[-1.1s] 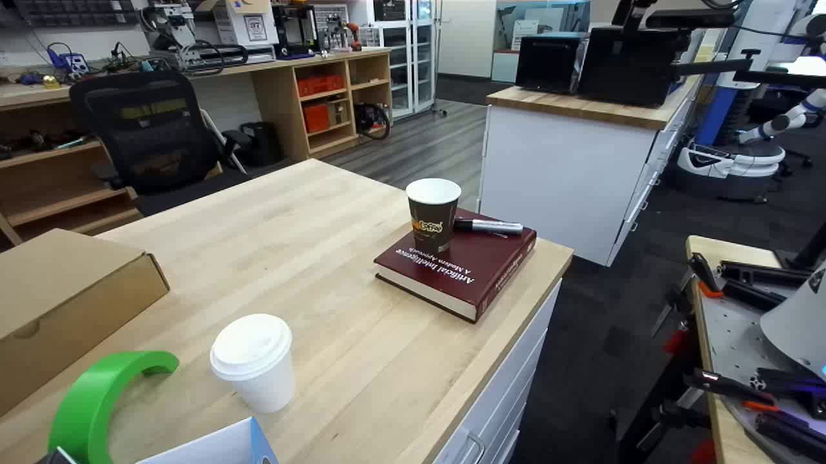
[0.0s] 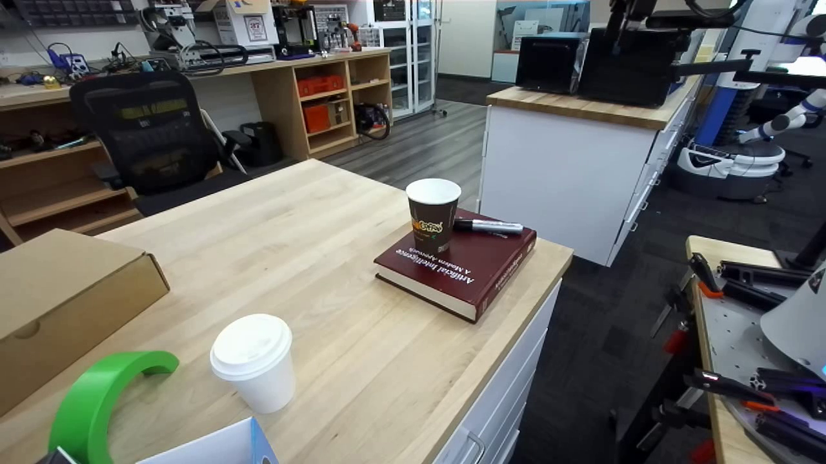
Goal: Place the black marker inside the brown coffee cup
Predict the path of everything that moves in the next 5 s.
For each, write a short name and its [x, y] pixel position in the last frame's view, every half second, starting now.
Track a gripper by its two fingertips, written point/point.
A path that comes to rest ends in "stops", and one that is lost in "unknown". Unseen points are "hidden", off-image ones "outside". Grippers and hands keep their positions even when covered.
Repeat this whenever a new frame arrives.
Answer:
black and gray marker: [488, 226] [488, 226] [488, 226] [488, 226] [488, 226] [488, 226] [488, 226] [488, 224] [487, 218] [487, 212] [489, 191]
black robot gripper: [616, 53]/[605, 40] [588, 86]/[582, 70] [561, 119]/[558, 100] [546, 140]/[544, 119] [541, 153]/[540, 132] [534, 184]/[534, 163] [526, 215]/[527, 194] [519, 234]/[521, 215] [514, 228]/[515, 213] [508, 221]/[509, 211] [508, 200]/[509, 192]

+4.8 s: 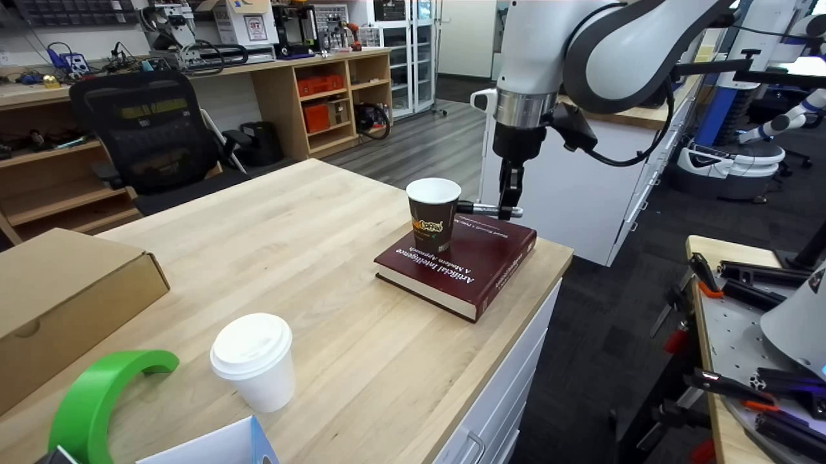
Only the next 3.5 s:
black and gray marker: [487, 209] [491, 164] [494, 131] [490, 123] [479, 135] [467, 148] [461, 163] [460, 178]
black robot gripper: [505, 218]/[506, 210] [512, 173]/[513, 164] [518, 136]/[518, 127] [516, 123]/[513, 113] [504, 130]/[500, 121] [492, 136]/[486, 128] [482, 147]/[475, 140] [475, 160]/[469, 152]

